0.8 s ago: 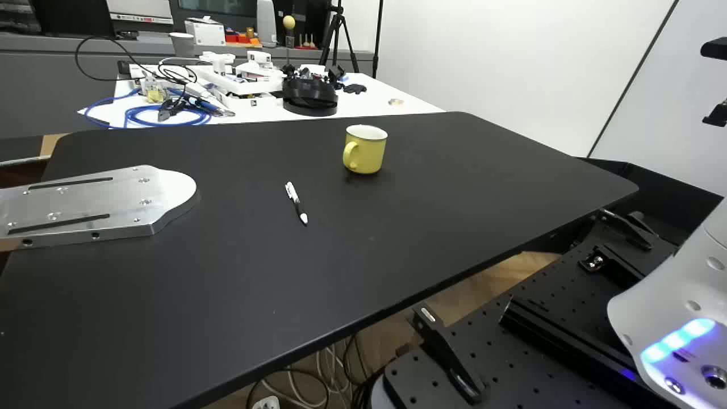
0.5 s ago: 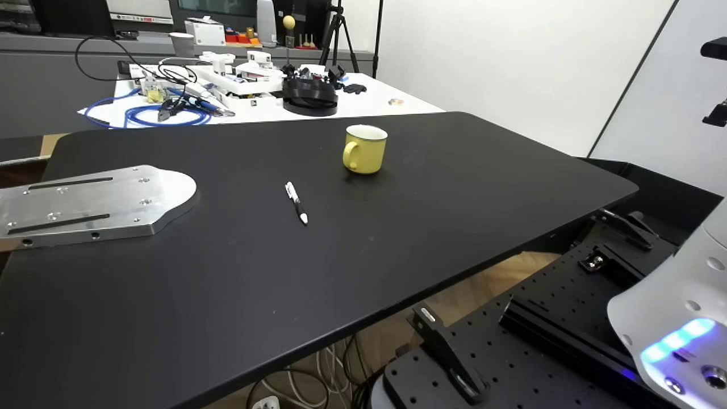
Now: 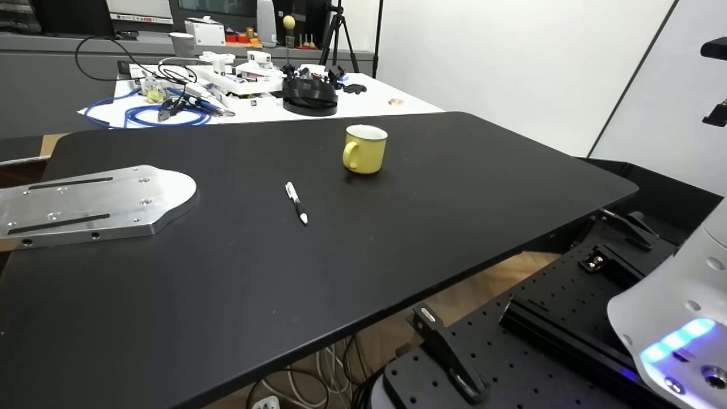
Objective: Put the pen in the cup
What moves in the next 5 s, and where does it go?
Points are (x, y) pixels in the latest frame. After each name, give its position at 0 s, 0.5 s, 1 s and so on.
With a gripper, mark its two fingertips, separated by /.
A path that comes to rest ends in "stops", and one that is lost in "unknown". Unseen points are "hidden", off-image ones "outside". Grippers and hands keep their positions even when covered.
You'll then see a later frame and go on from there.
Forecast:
gripper: outside outside outside (356, 17)/outside (345, 24)/outside (339, 49)/(285, 32) (319, 114)/(268, 108) (311, 152)/(259, 150) (314, 175)/(263, 173) (312, 191)/(263, 190) (307, 203)/(273, 204)

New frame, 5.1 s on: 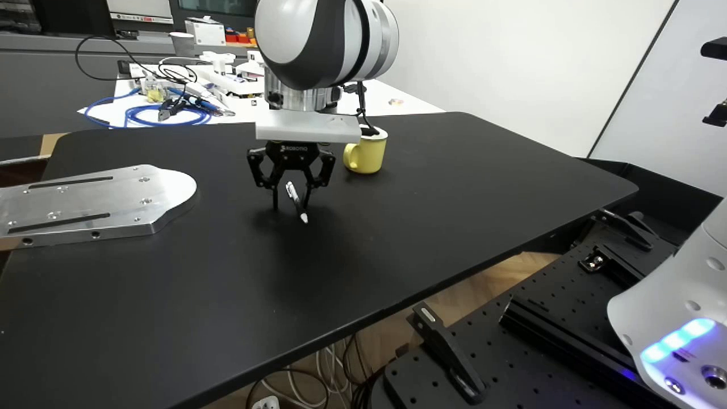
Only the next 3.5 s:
black and white pen: (296, 202) (298, 194) (311, 145) (323, 110) (338, 97) (351, 94) (360, 119) (361, 142)
gripper: (303, 203)/(276, 203) (298, 198)/(291, 198) (313, 157)/(307, 156) (323, 126)/(318, 123) (336, 96)/(331, 93) (355, 97)/(350, 94) (362, 122)/(358, 120) (349, 123)/(334, 113)

